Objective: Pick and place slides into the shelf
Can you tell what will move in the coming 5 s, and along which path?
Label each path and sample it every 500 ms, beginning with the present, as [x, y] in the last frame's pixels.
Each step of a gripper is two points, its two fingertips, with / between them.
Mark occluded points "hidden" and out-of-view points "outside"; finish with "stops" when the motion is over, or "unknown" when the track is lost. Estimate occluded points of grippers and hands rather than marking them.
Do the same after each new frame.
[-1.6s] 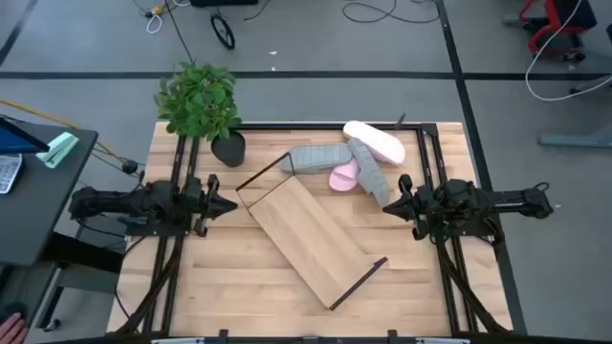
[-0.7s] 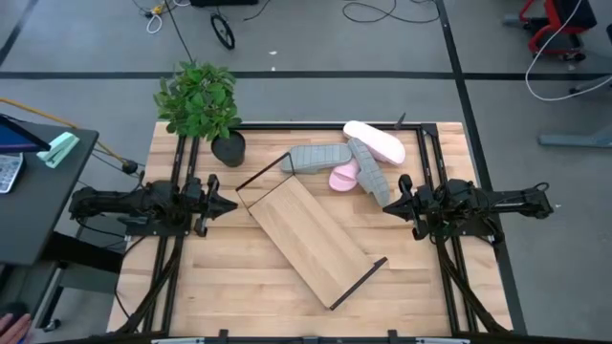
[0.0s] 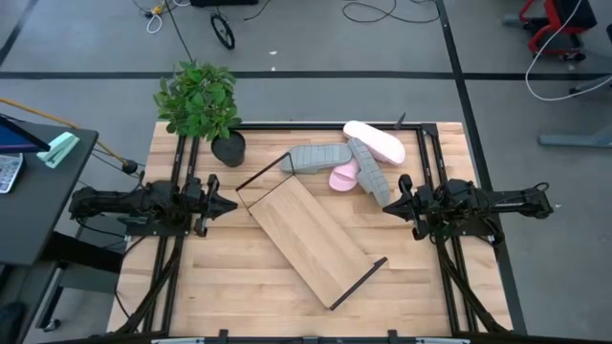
robot's left gripper: [237, 206]/[237, 208] [237, 206]/[237, 208] [237, 206]/[237, 208] [237, 206]/[237, 208] [237, 206]/[237, 208] [237, 206]/[237, 208] [237, 197]/[236, 199] [226, 189]/[226, 190] [222, 187]/[222, 187] [216, 174]/[216, 175] [212, 151]/[212, 152]
robot's right gripper: [382, 211]/[382, 209] [382, 211]/[382, 209] [382, 211]/[382, 209] [382, 211]/[382, 209] [382, 211]/[382, 209] [382, 211]/[382, 209] [384, 209]/[384, 208] [385, 207]/[385, 206] [402, 168]/[402, 167] [399, 151]/[399, 150] [402, 147]/[403, 146]

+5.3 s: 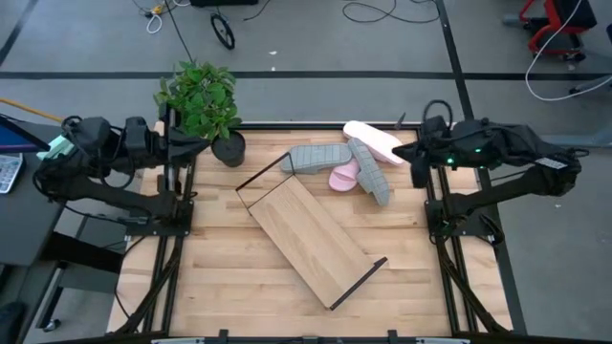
gray slide sandal: [369, 172] [369, 172] [369, 172] [369, 172] [369, 172] [369, 172] [369, 172] [369, 170] [362, 172] [360, 179] [349, 190]
gray slide sandal: [316, 158] [316, 158] [316, 158] [316, 158] [316, 158] [316, 158] [316, 158] [316, 158] [310, 162] [309, 176] [310, 183]
robot's left gripper: [214, 143]/[214, 144] [238, 155]/[238, 155] [249, 163]/[249, 164] [252, 162]/[252, 164] [252, 160]/[252, 160] [251, 151]/[251, 152] stops
robot's right gripper: [390, 152]/[391, 151] [384, 167]/[386, 166] [373, 170]/[377, 168] [366, 174]/[373, 168] [367, 190]/[382, 181] [368, 205]/[384, 195] [370, 207]/[386, 197] [380, 198]/[389, 193] [386, 198]/[387, 196] [402, 196]/[403, 194] [386, 197]/[386, 196]

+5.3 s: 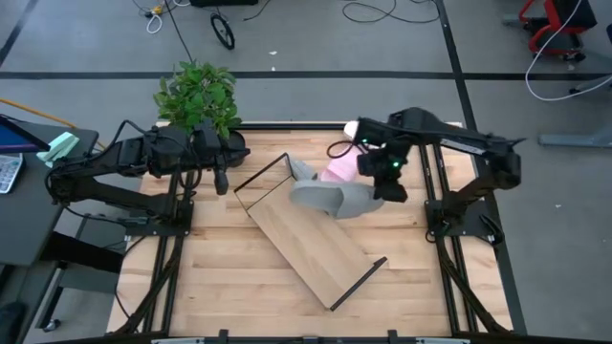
gray slide sandal: [337, 199] [336, 233] [338, 257] [338, 263] [341, 268] [344, 271] [343, 272] [344, 274] [343, 273] [341, 272] [338, 269]
robot's right gripper: [374, 200]/[373, 198] [371, 226]/[370, 225] [369, 238]/[367, 237] [369, 244]/[367, 243] [371, 245]/[369, 244] [375, 247]/[373, 246] [374, 249]/[372, 247] [372, 249]/[370, 248] [374, 250]/[372, 248] [373, 250]/[367, 245] [370, 247]/[360, 237]

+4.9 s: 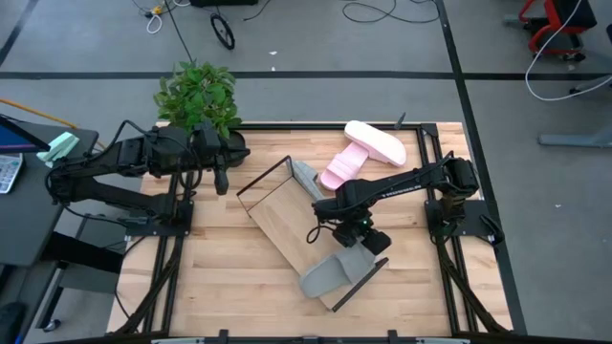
robot's right gripper: [371, 248]/[361, 239] [369, 242]/[358, 230] [361, 240]/[360, 225] [362, 249]/[365, 235] [362, 240]/[371, 235] [352, 241]/[361, 239] [352, 249]/[360, 246] [352, 242]/[360, 240] [339, 198]/[347, 195] [322, 185]/[329, 177] [323, 180]/[327, 166]

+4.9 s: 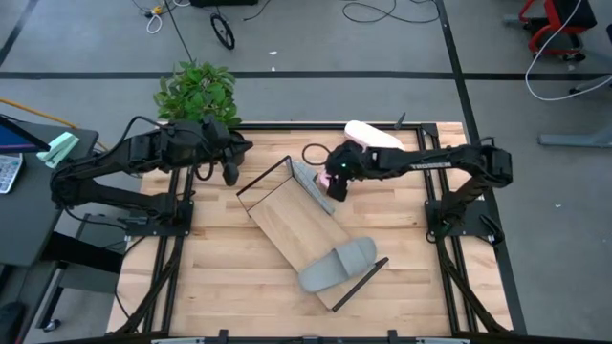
gray slide sandal: [311, 185] [311, 185] [311, 185] [314, 183] [318, 157] [333, 149] [338, 153] [342, 157] [340, 171] stops
robot's left gripper: [252, 144]/[253, 145] [252, 144]/[253, 146] [252, 144]/[253, 146] [253, 148]/[253, 149] [253, 148]/[253, 149] [252, 148]/[253, 149] [263, 151]/[263, 153] [294, 147]/[295, 155] [305, 145]/[306, 164] [307, 149]/[308, 168] [316, 153]/[316, 166]
robot's right gripper: [325, 178]/[330, 165] [318, 178]/[320, 164] [313, 179]/[314, 165] [318, 168]/[318, 167] [325, 144]/[325, 144] [336, 137]/[336, 137] [344, 139]/[344, 139] [345, 144]/[345, 144] [342, 158]/[342, 158] stops

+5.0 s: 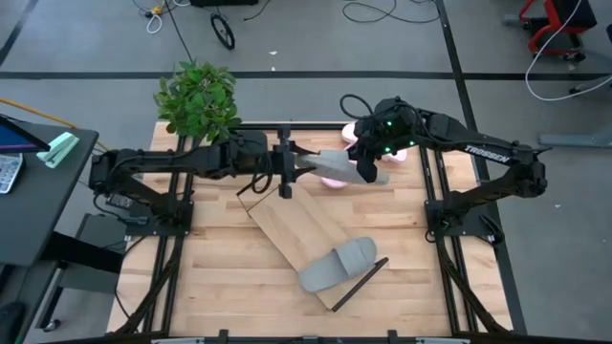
gray slide sandal: [341, 167] [343, 153] [344, 139] [345, 119] [353, 115] [354, 106] [355, 107] [354, 105] [355, 108] [359, 107] [364, 105]
robot's left gripper: [316, 153]/[316, 166] [316, 154]/[316, 157] [313, 143]/[313, 146] [308, 125]/[307, 128] [314, 124]/[314, 127] [316, 119]/[316, 122] [316, 119]/[316, 122] [316, 119]/[316, 122] [318, 122]/[318, 125] [319, 120]/[319, 124] [318, 110]/[318, 124]
robot's right gripper: [340, 158]/[340, 158] [344, 154]/[344, 146] [377, 131]/[381, 120] [410, 123]/[413, 113] [401, 113]/[400, 101] [402, 127]/[395, 115] [403, 117]/[398, 104] [402, 100]/[400, 88] [406, 90]/[404, 80] [399, 87]/[398, 84] [405, 97]/[405, 93]

